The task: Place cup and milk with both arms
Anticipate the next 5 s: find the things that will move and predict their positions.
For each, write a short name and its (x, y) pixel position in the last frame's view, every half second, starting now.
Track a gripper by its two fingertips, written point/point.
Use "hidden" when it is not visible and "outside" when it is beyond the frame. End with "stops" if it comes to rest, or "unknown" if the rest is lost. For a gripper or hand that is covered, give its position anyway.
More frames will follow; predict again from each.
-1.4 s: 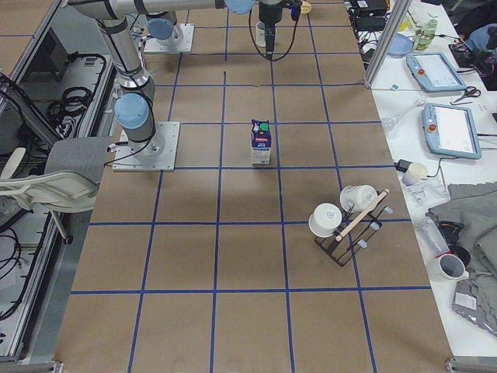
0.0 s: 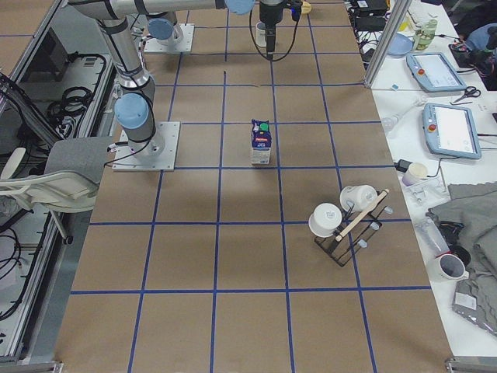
right gripper: (270, 60)/(270, 54) (270, 60)/(270, 54) (273, 66)/(273, 60) (276, 74)/(276, 67) (277, 90)/(277, 83) (275, 121)/(275, 113) (275, 124)/(275, 116) (276, 127)/(276, 119) (276, 130)/(276, 122) (271, 132)/(271, 124) (267, 133)/(267, 127)
left gripper: outside outside outside outside outside (268, 18)/(268, 13) (269, 22)/(269, 17) (271, 25)/(271, 22) (272, 30)/(272, 27) (271, 40)/(271, 37) (271, 51)/(271, 47)

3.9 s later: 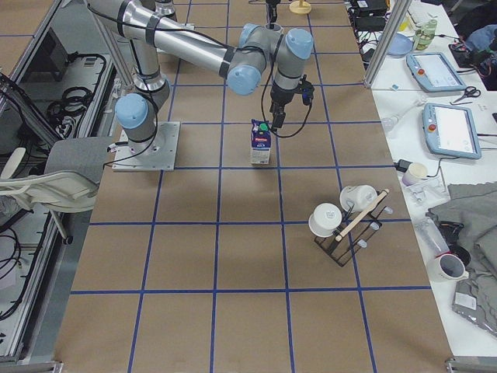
blue and white milk carton: (261, 142) (261, 143) (261, 145) (262, 146) (279, 141) (286, 119) (287, 101) (283, 94) (280, 87) (277, 83) (277, 83)
white cup: (273, 34) hidden hidden hidden hidden hidden (278, 75) stops
right gripper: (276, 130)/(276, 121) (272, 131)/(272, 124) (268, 133)/(268, 126) (264, 134)/(264, 129) (280, 128)/(280, 122) (287, 105)/(287, 100) (288, 87)/(288, 83) (285, 81)/(285, 76) (282, 74)/(282, 69) (279, 67)/(279, 62) (277, 60)/(277, 54)
left gripper: (272, 28)/(272, 25) (271, 38)/(271, 35) (271, 48)/(271, 45) (270, 58)/(270, 55) (273, 59)/(273, 56) (276, 64)/(276, 61) (278, 64)/(278, 61) (279, 57)/(279, 53) (279, 50)/(279, 45) (280, 45)/(280, 40) outside

